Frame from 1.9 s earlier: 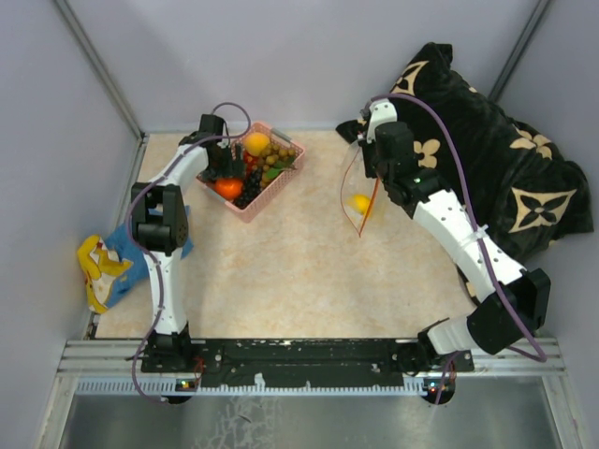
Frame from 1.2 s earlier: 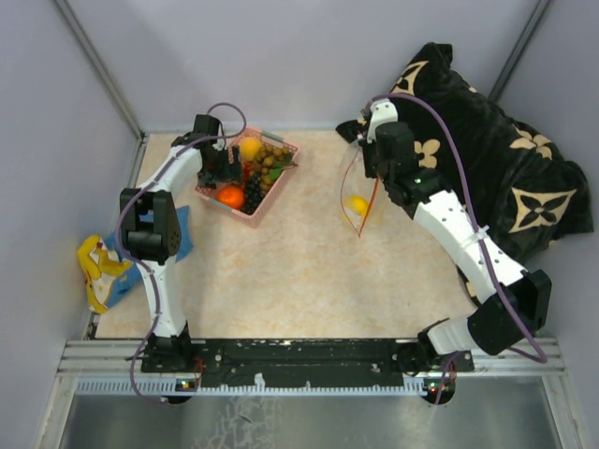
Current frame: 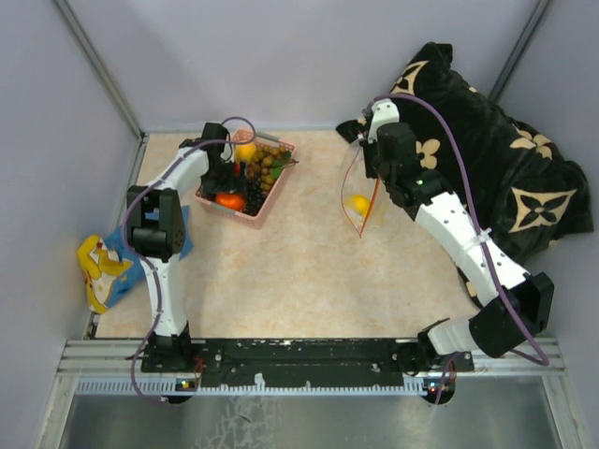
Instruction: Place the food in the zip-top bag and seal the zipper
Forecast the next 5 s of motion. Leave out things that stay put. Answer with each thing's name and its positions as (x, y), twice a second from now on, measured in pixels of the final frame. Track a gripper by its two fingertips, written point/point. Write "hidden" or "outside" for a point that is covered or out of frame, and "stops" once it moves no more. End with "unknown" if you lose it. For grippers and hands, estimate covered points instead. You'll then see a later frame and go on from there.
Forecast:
orange persimmon: (229, 199) (240, 186) (290, 173) (311, 184) (333, 200) (339, 195) (335, 183) (331, 196) (330, 214) stops
clear zip-top bag with red zipper: (360, 192) (358, 193) (350, 196) (350, 197) (348, 198) (346, 198) (342, 193) (335, 192) (332, 194) (335, 199) (332, 202)
yellow lemon: (358, 204) (355, 206) (346, 211) (350, 209) (347, 214) (347, 214) (345, 210) (339, 210) (336, 213) (339, 214) (330, 219)
robot's left gripper: (219, 201)/(245, 200) (229, 181)/(256, 180) (280, 167)/(304, 178) (311, 169)/(325, 199) (339, 181)/(345, 218) (343, 177)/(349, 213) (335, 166)/(348, 198) (327, 157)/(348, 185) (323, 160)/(345, 187) (306, 173)/(329, 197) (311, 217)/(326, 224)
robot's right gripper: (370, 155)/(371, 155) (366, 157)/(367, 156) (359, 159)/(359, 159) (356, 161)/(356, 160) (350, 164)/(350, 164) (347, 166)/(348, 166) (344, 166)/(344, 166) (337, 167)/(338, 167) (338, 170)/(339, 169) stops

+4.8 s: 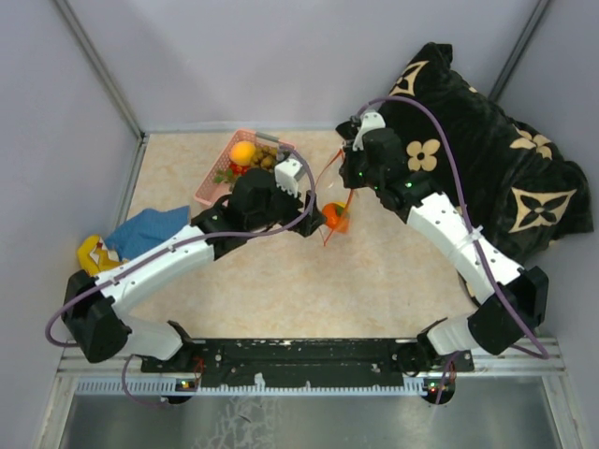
orange persimmon: (335, 216) (323, 222) (322, 226) (330, 220) (340, 210) (352, 195) (353, 200) (354, 203) stops
clear zip-top bag with red zipper: (335, 199) (326, 207) (325, 216) (332, 216) (339, 205) (347, 193) (354, 197) (356, 198) stops
yellow lemon: (340, 214) (310, 228) (301, 243) (317, 247) (334, 239) (348, 225) (355, 228) (355, 232) stops
robot's left gripper: (305, 205)/(326, 218) (324, 211)/(324, 211) (329, 212)/(329, 212) (322, 219)/(322, 219) (316, 213)/(316, 213) (315, 207)/(323, 211) (274, 172)/(292, 177) (241, 161)/(264, 157) (229, 151)/(252, 143) (233, 144)/(258, 144) (235, 160)/(258, 162)
robot's right gripper: (341, 170)/(342, 170) (355, 169)/(356, 169) (366, 188)/(367, 188) (359, 181)/(360, 181) (375, 169)/(376, 169) (364, 160)/(365, 160) (364, 161)/(364, 161) (363, 162)/(363, 162) stops

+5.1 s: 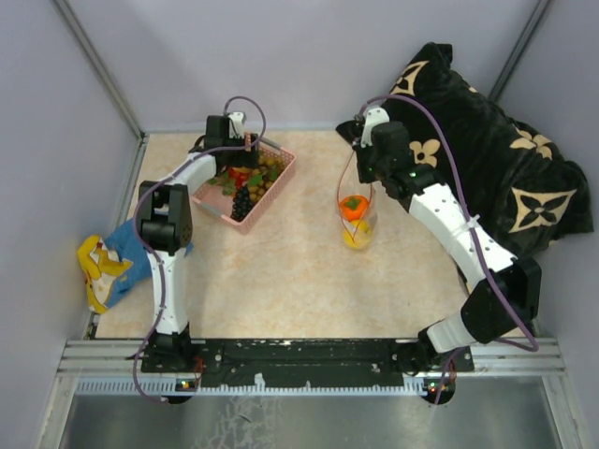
orange persimmon: (354, 208) (354, 209) (353, 209) (352, 209) (347, 208) (346, 208) (347, 208) (347, 209) (350, 205) (355, 200) (359, 195)
yellow-orange fruit with green leaf: (241, 161) (241, 163) (237, 147) (248, 145) (287, 161) (305, 172) (319, 183) (333, 193) (331, 190) (327, 184) (324, 180)
clear zip-top bag with red zipper: (357, 201) (357, 202) (357, 202) (355, 203) (348, 202) (346, 203) (344, 203) (342, 204) (340, 202) (338, 198) (337, 195)
yellow lemon: (357, 234) (357, 235) (357, 235) (356, 236) (351, 236) (349, 235) (346, 235) (344, 235) (343, 230) (343, 224) (343, 218)
robot's left gripper: (236, 160)/(259, 162) (236, 161)/(258, 162) (228, 153)/(251, 154) (237, 147)/(260, 151) (282, 153)/(299, 173) (319, 168)/(325, 203) (342, 189)/(343, 224) (334, 182)/(341, 215) (330, 176)/(344, 204) (317, 169)/(340, 186) (313, 174)/(338, 185)
robot's right gripper: (360, 165)/(360, 165) (359, 166)/(359, 165) (359, 166)/(359, 166) (355, 166)/(355, 166) (347, 166)/(348, 166) (344, 168)/(345, 167) (342, 170)/(343, 170) (343, 169)/(343, 169) (341, 170)/(341, 170) (336, 172)/(337, 171) (335, 176)/(336, 176)

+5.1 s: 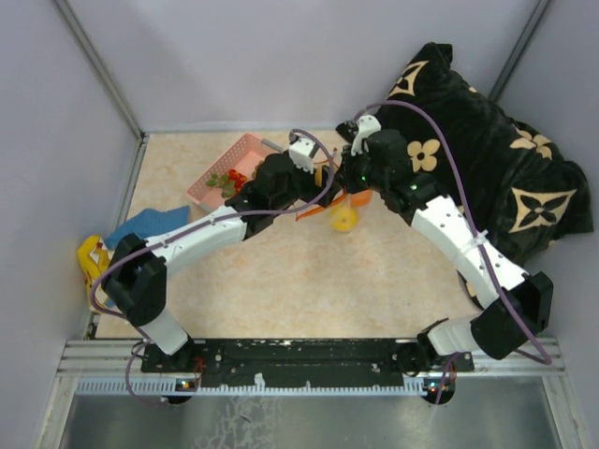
orange persimmon: (358, 195) (357, 193) (356, 192) (345, 197) (331, 204) (299, 218) (303, 223) (304, 222) (303, 220) (306, 215) (314, 210)
yellow-orange fruit with green leaf: (325, 179) (330, 198) (336, 218) (330, 220) (323, 220) (315, 226) (319, 226) (320, 227) (319, 226) (320, 223) (324, 220)
clear zip-top bag with red zipper: (337, 195) (337, 197) (337, 198) (333, 199) (328, 200) (318, 212) (319, 216) (319, 216) (319, 215) (320, 211) (324, 206)
yellow lemon: (343, 218) (345, 217) (347, 215) (335, 222) (319, 231) (291, 243) (296, 247) (297, 247) (296, 246) (296, 239) (300, 232)
robot's left gripper: (315, 175)/(339, 185) (312, 176)/(337, 190) (291, 198)/(316, 209) (301, 217)/(312, 219) (311, 199)/(311, 199) (317, 205)/(317, 205) (314, 206)/(314, 206) (311, 207)/(311, 207) (310, 206)/(310, 206) (299, 194)/(299, 194) (312, 196)/(312, 196)
robot's right gripper: (335, 176)/(335, 176) (341, 173)/(342, 173) (342, 174)/(343, 174) (340, 176)/(341, 176) (354, 177)/(355, 177) (349, 196)/(349, 196) (358, 185)/(359, 185) (349, 183)/(362, 181) (346, 176)/(356, 173) (356, 159)/(357, 158) (357, 181)/(371, 179)

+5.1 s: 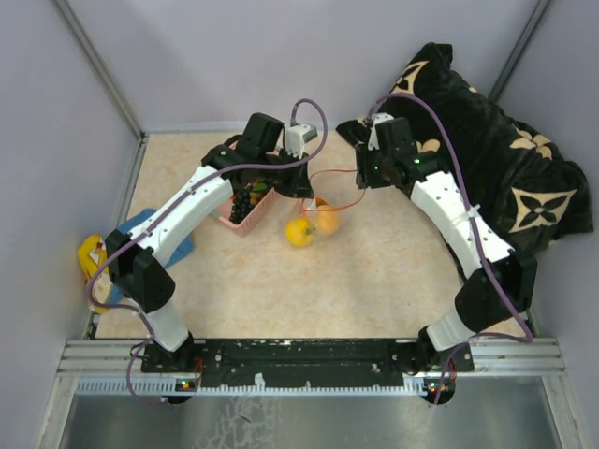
brown longan bunch: (265, 179) (265, 179) (265, 179) (265, 179) (265, 179) (265, 179) (265, 179) (265, 180) (265, 178) (264, 169) (274, 153)
robot's left gripper: (313, 195)/(313, 195) (314, 193)/(315, 193) (309, 184)/(322, 191) (308, 175)/(311, 176) (295, 168)/(314, 178) (254, 159)/(278, 166) (271, 172)/(288, 180) (272, 172)/(284, 178) (273, 168)/(274, 169) (262, 149)/(262, 149) (269, 132)/(269, 132)
robot's right gripper: (358, 181)/(372, 179) (366, 181)/(367, 181) (358, 176)/(358, 176) (364, 175)/(365, 175) stops

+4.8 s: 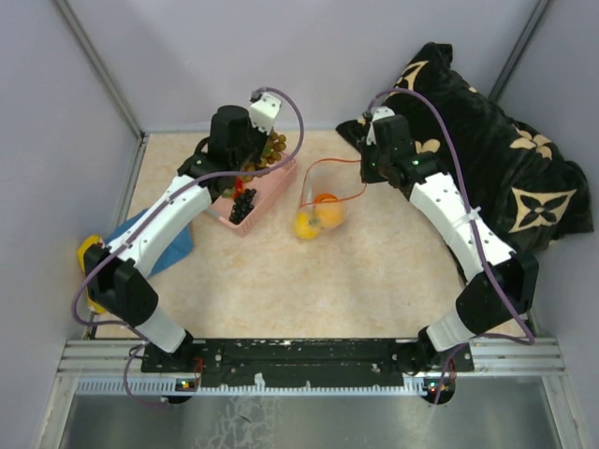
brown longan bunch: (263, 156) (296, 146) (318, 153) (331, 174) (325, 179) (325, 189) (324, 193) (322, 192) (323, 196) (324, 201) (310, 188)
robot's left gripper: (261, 137)/(261, 137) (289, 127)/(289, 127) (308, 133)/(308, 133) (319, 158)/(319, 158) (313, 165)/(313, 165) (319, 175)/(319, 175) (325, 187)/(325, 187) (315, 179)/(315, 179) (315, 181)/(315, 181) (323, 185)/(323, 185) (308, 172)/(308, 172)
robot's right gripper: (362, 172)/(363, 172) (361, 173)/(361, 172) (360, 173)/(360, 173) (360, 175)/(361, 175) (359, 175)/(360, 175) (356, 175)/(356, 175) (354, 175)/(355, 175) (351, 173)/(351, 173) (353, 173)/(353, 173) (348, 176)/(349, 176) (344, 178)/(345, 178)

